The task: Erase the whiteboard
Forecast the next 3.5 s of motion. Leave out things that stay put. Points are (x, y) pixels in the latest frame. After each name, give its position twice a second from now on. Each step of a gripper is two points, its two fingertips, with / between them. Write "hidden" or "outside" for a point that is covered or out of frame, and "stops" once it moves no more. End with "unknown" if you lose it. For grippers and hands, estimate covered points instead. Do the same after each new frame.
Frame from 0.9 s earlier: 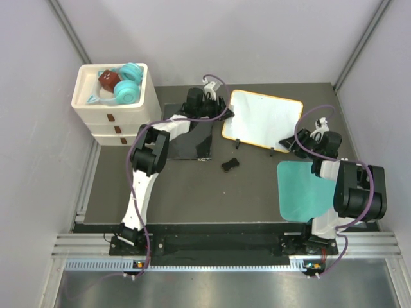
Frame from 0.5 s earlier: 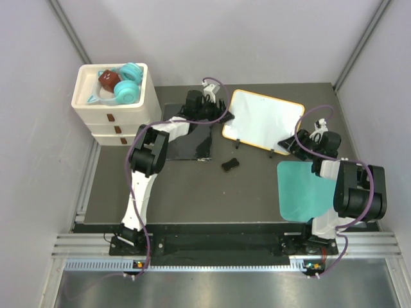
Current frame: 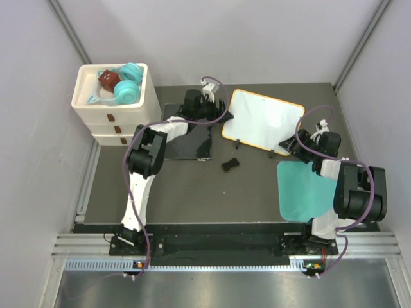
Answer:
yellow-framed whiteboard: (263, 122) (263, 122) (263, 122) (263, 122) (264, 122) (268, 120) (273, 117) (273, 117)
robot's left gripper: (221, 112)/(232, 116) (214, 105)/(226, 108) (231, 123)/(231, 123) (234, 147)/(234, 147) (236, 152)/(236, 152) (240, 144)/(240, 144) (243, 138)/(243, 138) (234, 141)/(241, 144)
robot's right gripper: (280, 143)/(291, 151) (282, 142)/(294, 149) (284, 141)/(296, 149) (285, 143)/(298, 152) (290, 145)/(302, 154) (290, 144)/(302, 153) (289, 144)/(301, 153) (291, 142)/(304, 149)

